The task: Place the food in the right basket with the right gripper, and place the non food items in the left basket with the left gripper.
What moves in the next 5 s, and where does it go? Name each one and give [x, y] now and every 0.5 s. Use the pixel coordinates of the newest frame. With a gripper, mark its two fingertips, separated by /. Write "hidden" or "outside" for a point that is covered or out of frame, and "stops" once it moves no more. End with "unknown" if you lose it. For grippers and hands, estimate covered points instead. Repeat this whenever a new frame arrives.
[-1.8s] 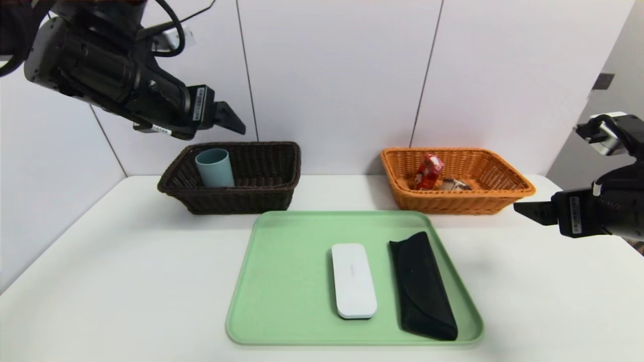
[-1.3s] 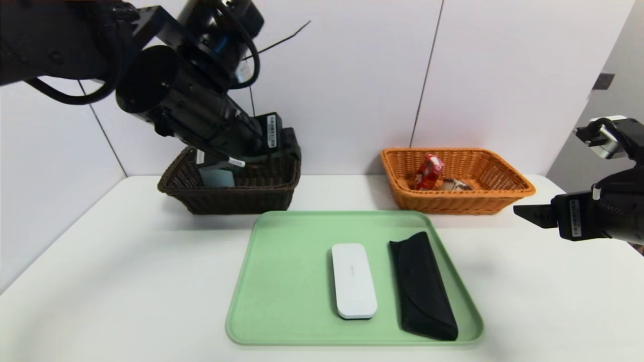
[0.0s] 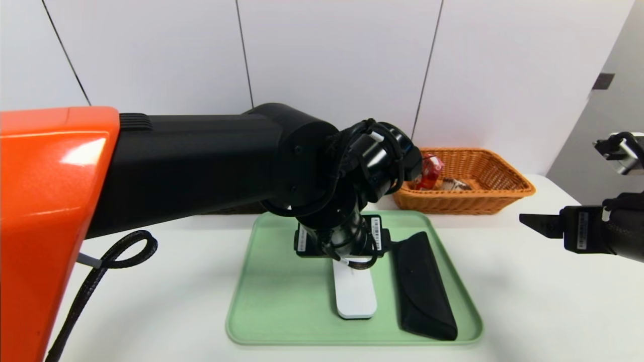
white rectangular case: [353, 281] [353, 281] [353, 281] [353, 281] [353, 281] [351, 275] [348, 266] [334, 223] [280, 158] [250, 147] [254, 147]
robot's left gripper: [317, 248]/[376, 248] [321, 256]/[380, 259] [323, 265]/[379, 271] [326, 270]/[380, 276] [325, 272]/[379, 278] [335, 272]/[366, 276] [334, 262]/[365, 266] [330, 218]/[365, 223] [271, 143]/[303, 145] [239, 144]/[267, 142] [245, 139]/[270, 137]
robot's right gripper: [530, 220]/[600, 219] [533, 234]/[603, 232] [536, 236]/[607, 235] stops

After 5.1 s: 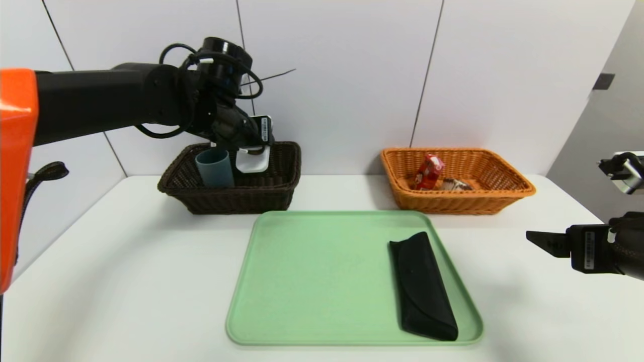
white rectangular case: [255, 147] [256, 160] [258, 169] [259, 174] [259, 178] [260, 183] hidden hidden [260, 183] stops
robot's left gripper: [246, 142]/[271, 140] [249, 158]/[271, 157] [250, 168]/[272, 167] [248, 171]/[275, 170] [249, 150]/[286, 149] [290, 162]/[342, 157] [334, 214]/[397, 213] [361, 230]/[426, 228] [380, 251]/[446, 254] [389, 266]/[454, 275] [391, 269]/[453, 281]
robot's right gripper: [537, 238]/[608, 236] [537, 239]/[607, 238] [536, 242]/[607, 240] [537, 244]/[607, 242] [536, 243]/[606, 241] [534, 244]/[604, 243] [532, 250]/[601, 251] [531, 263]/[600, 265] stops

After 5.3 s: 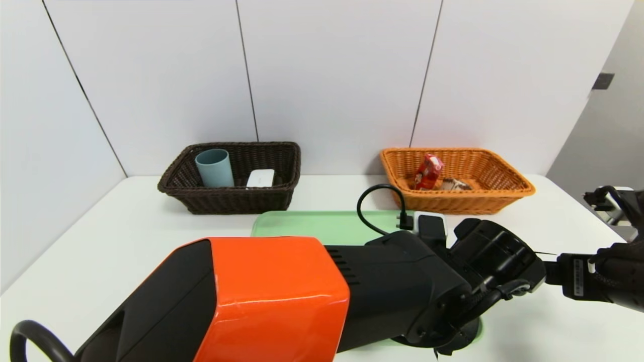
black glasses case: hidden hidden hidden [339, 136] [305, 115] [255, 115] [228, 128] [229, 138] [236, 143] [243, 154] [248, 162]
robot's left gripper: [391, 275]/[451, 286] [401, 279]/[437, 287] [397, 252]/[412, 254] [360, 177]/[374, 177] [295, 118]/[307, 120] [238, 111]/[247, 115] [214, 126]/[223, 130] [216, 134]/[223, 140] [224, 137]/[230, 144] [235, 143]/[240, 150] [237, 139]/[252, 159]
robot's right gripper: [534, 268]/[603, 271] [534, 269]/[603, 272] [534, 268]/[603, 271] [531, 265]/[600, 267] [528, 263]/[597, 265] [524, 261]/[591, 263] [522, 264]/[588, 266] [516, 262]/[581, 264] [513, 263]/[578, 265] [514, 260]/[579, 263] [514, 258]/[579, 260]

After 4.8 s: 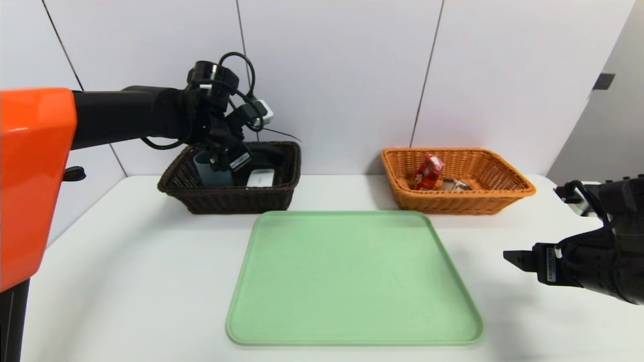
robot's left gripper: [236, 142]/[247, 156] [236, 125]/[257, 149] [222, 88]/[251, 119] [207, 52]/[247, 88] [185, 70]/[246, 75] [149, 130]/[219, 138] outside/[20, 198] outside outside outside outside
robot's right gripper: [514, 258]/[579, 260] [514, 258]/[579, 261] [513, 257]/[578, 259] [515, 246]/[581, 248] [498, 203]/[556, 204] [496, 181]/[550, 163] [572, 192]/outside outside outside [500, 309]/outside outside

